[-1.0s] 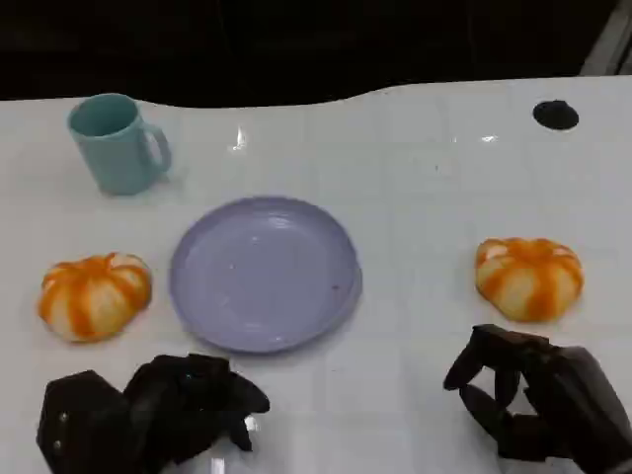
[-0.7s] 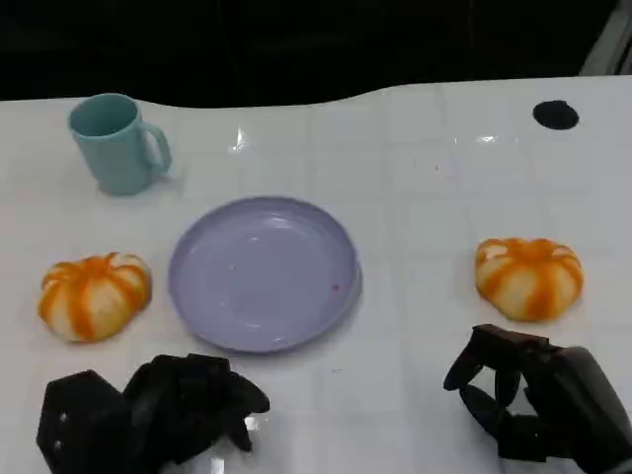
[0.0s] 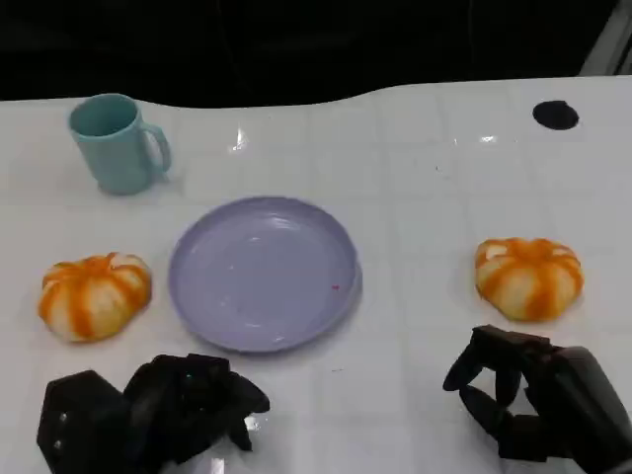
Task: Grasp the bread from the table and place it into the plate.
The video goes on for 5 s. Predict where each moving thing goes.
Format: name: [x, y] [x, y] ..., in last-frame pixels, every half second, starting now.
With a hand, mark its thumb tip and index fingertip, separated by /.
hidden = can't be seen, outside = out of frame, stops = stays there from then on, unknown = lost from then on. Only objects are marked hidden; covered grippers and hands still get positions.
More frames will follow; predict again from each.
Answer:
orange striped bread roll: [529, 279] [529, 279] [529, 279] [529, 279] [529, 279] [530, 278] [531, 277] [521, 261] [470, 250] [390, 247] [319, 251]
right robot hand: [462, 388]/[445, 387] [464, 364]/[441, 330] [491, 337]/[482, 242] [497, 333]/[484, 230] [503, 328]/[487, 225] [509, 321]/[492, 243] [514, 314]/[497, 261] [505, 302]/[491, 253] [456, 294]/[442, 247] [382, 292]/[364, 247] [315, 298]/[291, 251]

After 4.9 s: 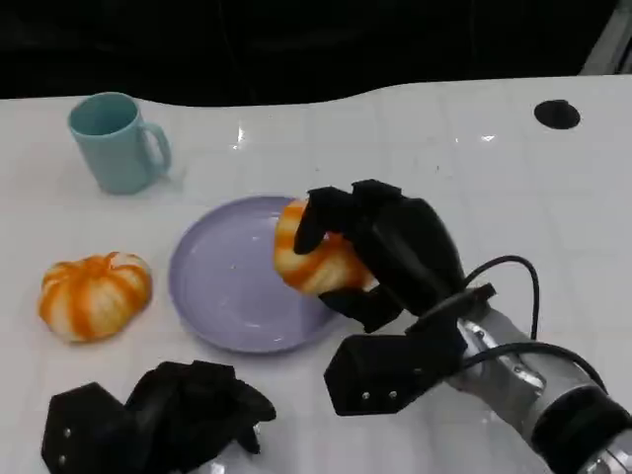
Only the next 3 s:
orange striped bread roll: [325, 248] [295, 265] [292, 276] [289, 284] stops
right robot hand: [320, 295]/[298, 251] [294, 308]/[261, 250] [293, 316]/[258, 233] [305, 326]/[270, 231] [373, 349]/[343, 293] [442, 371]/[415, 354] [466, 393]/[445, 394]

